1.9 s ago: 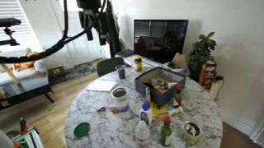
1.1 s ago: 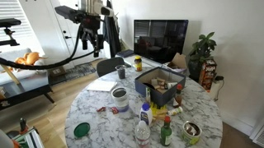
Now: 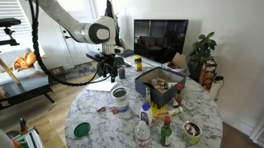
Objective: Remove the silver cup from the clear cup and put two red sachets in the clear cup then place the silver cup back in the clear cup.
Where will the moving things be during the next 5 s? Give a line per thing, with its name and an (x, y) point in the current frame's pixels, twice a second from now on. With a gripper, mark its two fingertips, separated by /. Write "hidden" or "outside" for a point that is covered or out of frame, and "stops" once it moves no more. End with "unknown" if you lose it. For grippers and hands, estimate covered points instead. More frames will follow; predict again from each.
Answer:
gripper: (113, 83)/(106, 78) (119, 90)/(113, 84) (120, 93)/(115, 87) (120, 94)/(117, 89) (121, 94)/(118, 89) (121, 94)/(118, 90) (120, 93)/(119, 92) (121, 94)/(119, 89) (123, 93)/(120, 87) (123, 92)/(122, 90) (122, 91)/(122, 90)

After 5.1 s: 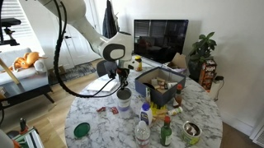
silver cup: (124, 98) (125, 94) (123, 86) (115, 76) (104, 72) (99, 76) (100, 75) (99, 80) (99, 86) (98, 89) (98, 89)
gripper: (123, 90)/(123, 90) (123, 86)/(123, 86) (122, 79)/(121, 79) (118, 67)/(117, 66) (99, 65)/(99, 65) (97, 69)/(96, 68) (97, 68)/(97, 68) (96, 78)/(96, 78) (96, 82)/(96, 82) (97, 83)/(97, 83) (99, 81)/(98, 79)

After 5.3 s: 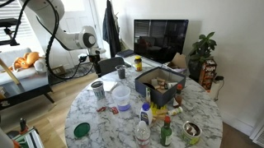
red sachet: (101, 109) (101, 109) (101, 109) (101, 109) (101, 109) (101, 110) (104, 105) (109, 95) (114, 84) (118, 84) (123, 104)
gripper: (101, 77)/(98, 74) (105, 88)/(98, 84) (106, 97)/(98, 91) (105, 101)/(97, 96) (105, 110)/(98, 104) (104, 110)/(101, 107) (103, 108)/(103, 108) (106, 96)/(106, 96) (114, 77)/(113, 77) (118, 80)/(118, 80) (119, 85)/(116, 84)

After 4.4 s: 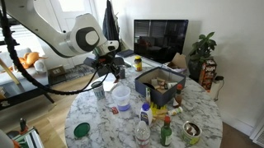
red sachet: (117, 79) (123, 103) (123, 104) (123, 104) (123, 104) (123, 104) (123, 104) (124, 104) stops
red sachet: (114, 110) (114, 110) (114, 110) (114, 110) (114, 110) hidden hidden hidden hidden (108, 104) (110, 92)
gripper: (118, 78)/(118, 78) (119, 85)/(116, 84) (117, 92)/(109, 89) (111, 105)/(101, 101) (114, 110)/(104, 106) (117, 114)/(108, 110) (118, 114)/(111, 111) (117, 112)/(114, 111) (116, 111)/(116, 111) (109, 111)/(109, 111) (109, 93)/(109, 93)

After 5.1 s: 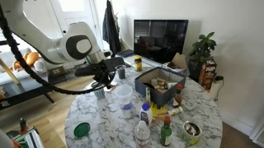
silver cup: (99, 89) (99, 89) (99, 89) (99, 89) (99, 89) (99, 89) (99, 89) (103, 82) (109, 75) (118, 75) (119, 82)
red sachet: (111, 86) (116, 84) (125, 103) stops
gripper: (110, 88)/(110, 88) (114, 85)/(114, 85) (119, 86)/(116, 86) (119, 84)/(112, 81) (104, 85)/(95, 82) (103, 89)/(96, 86) (101, 90)/(99, 90) (101, 85)/(101, 85) (112, 72)/(111, 72) (120, 72)/(119, 72) (119, 81)/(119, 81)

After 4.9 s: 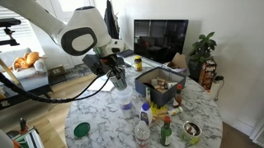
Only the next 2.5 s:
silver cup: (118, 81) (121, 86) (123, 91) stops
gripper: (119, 79)/(119, 78) (119, 86)/(118, 85) (121, 89)/(121, 88) (126, 87)/(121, 82) (126, 76)/(121, 68) (122, 73)/(118, 65)

